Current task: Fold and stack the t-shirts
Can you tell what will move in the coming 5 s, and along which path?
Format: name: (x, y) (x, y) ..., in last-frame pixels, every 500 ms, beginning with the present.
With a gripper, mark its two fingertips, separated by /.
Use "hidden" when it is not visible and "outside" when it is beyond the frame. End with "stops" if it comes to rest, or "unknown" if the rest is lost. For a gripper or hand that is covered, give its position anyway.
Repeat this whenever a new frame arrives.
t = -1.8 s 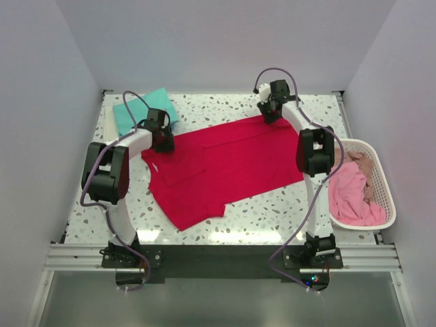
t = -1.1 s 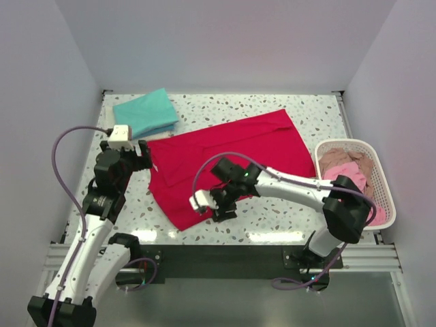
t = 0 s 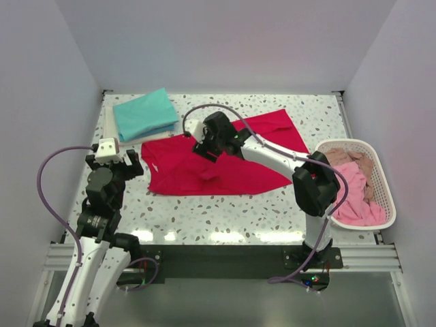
robot's left gripper: (111, 156)/(136, 153) (131, 155)/(153, 156) (144, 156)/(162, 159) (171, 179)/(180, 177) (181, 192)/(189, 190) (186, 191)/(193, 189) (185, 187)/(192, 185) (185, 190)/(192, 188) (185, 188)/(191, 187) (181, 168)/(188, 175) (188, 182)/(189, 189)
robot's right gripper: (205, 156)/(211, 141) (209, 186)/(207, 169) (219, 185)/(219, 184) (223, 187)/(223, 187) (220, 174)/(220, 174) stops

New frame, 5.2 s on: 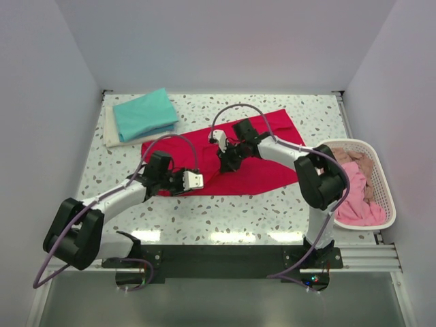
robot's left gripper: (191, 182)/(192, 189) (193, 185)/(193, 193) (193, 182)/(193, 188) (192, 183)/(192, 183) (185, 173)/(185, 173) (181, 168)/(181, 168) (175, 166)/(175, 166) (174, 167)/(174, 167) (172, 166)/(172, 166) (174, 153)/(174, 153) (170, 140)/(170, 140)
robot's right gripper: (220, 171)/(220, 171) (220, 168)/(220, 168) (219, 168)/(219, 168) (220, 170)/(220, 170) (230, 195)/(228, 177) (285, 175)/(284, 160) (305, 180)/(303, 169) (311, 179)/(310, 174) (309, 165)/(309, 165) (307, 152)/(307, 152) (302, 142)/(302, 142)

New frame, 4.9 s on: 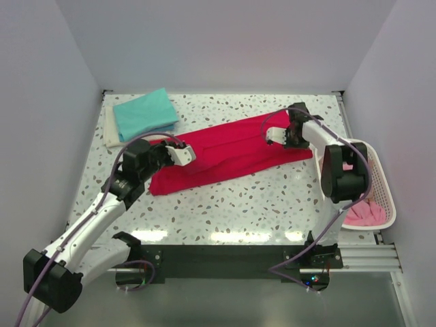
red t-shirt: (227, 152) (225, 151) (225, 151) (225, 151) (225, 151) (225, 151) (225, 151) (225, 151) (224, 153) (222, 166) (223, 184)
robot's left gripper: (172, 142)/(172, 142) (167, 140)/(167, 140) (164, 138)/(164, 138) (166, 137)/(166, 137) (167, 137)/(167, 137) (166, 134)/(167, 136) (145, 116)/(165, 123) (158, 161)/(172, 159) (161, 175)/(167, 172) (153, 184)/(159, 180) (139, 179)/(154, 170)
robot's right gripper: (303, 145)/(303, 145) (299, 139)/(299, 139) (296, 134)/(296, 134) (295, 124)/(300, 113) (292, 127)/(298, 117) (288, 145)/(295, 136) (272, 161)/(276, 148) (248, 173)/(247, 161) (248, 168)/(248, 164) (245, 202)/(245, 201) (216, 193)/(214, 178)

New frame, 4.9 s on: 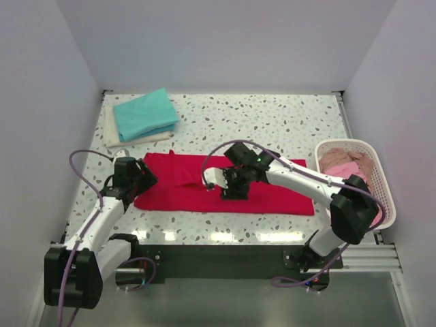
robot's left gripper: (142, 186)/(155, 177) (115, 162)/(137, 154) (102, 165)/(126, 154) (97, 168)/(120, 155) (103, 167)/(126, 156) (111, 163)/(135, 156) stops
robot's right gripper: (232, 200)/(229, 186) (185, 197)/(185, 183) (186, 186)/(186, 173) (190, 172)/(192, 163) (210, 158)/(217, 148) (182, 157)/(187, 151) (177, 151)/(182, 148) (171, 155)/(175, 153) (172, 150)/(172, 150) (175, 155)/(175, 155) (167, 165)/(168, 165)

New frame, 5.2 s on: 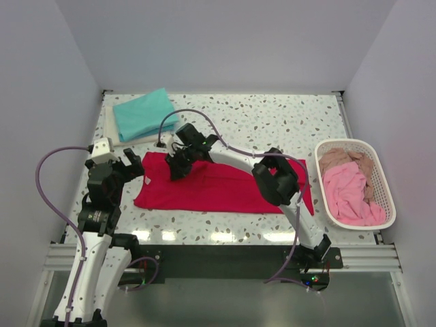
red t-shirt: (223, 184) (223, 184) (223, 184) (224, 184) (224, 183) (236, 174) (255, 159) (255, 159) (255, 159) (251, 159) (241, 161)
robot's left gripper: (114, 163)/(138, 156) (116, 162)/(140, 157) (146, 177)/(164, 172) (139, 170)/(158, 165) (139, 172)/(158, 167) (139, 172)/(158, 167) (156, 167)/(171, 163) (185, 134)/(198, 130) (189, 134)/(199, 130) (198, 124)/(199, 124) (182, 107)/(191, 104)
robot's right gripper: (172, 178)/(173, 177) (183, 168)/(184, 165) (221, 151)/(228, 142) (194, 160)/(201, 152) (188, 162)/(189, 161) (225, 144)/(225, 144) (251, 119)/(268, 112) (255, 166)/(263, 149) (263, 206)/(266, 189) (263, 200)/(263, 199) (206, 192)/(209, 185)

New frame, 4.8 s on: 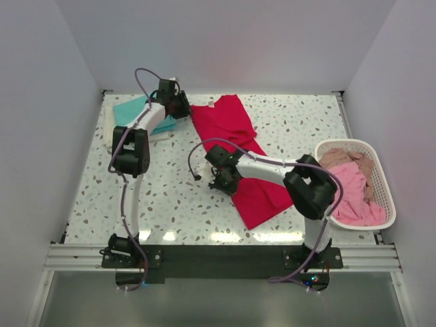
red t-shirt: (243, 161) (236, 163) (233, 163) (233, 165) (234, 168) (236, 173) (236, 173) (236, 173) (234, 166) stops
robot's left gripper: (188, 115)/(193, 112) (178, 86)/(190, 84) (191, 162)/(203, 163) (200, 203)/(212, 205) (220, 218)/(221, 218) (213, 221)/(223, 225) (194, 149)/(204, 148) (203, 133)/(208, 132) (205, 124)/(212, 123) (180, 105)/(200, 111) (178, 146)/(195, 161)
robot's right gripper: (229, 194)/(229, 193) (218, 187)/(221, 177) (261, 172)/(268, 169) (261, 181)/(266, 179) (265, 189)/(265, 189) (272, 196)/(277, 194) (258, 155)/(263, 152) (252, 143)/(254, 142) (254, 142)/(257, 141) (265, 157)/(270, 150) (266, 189)/(272, 167)

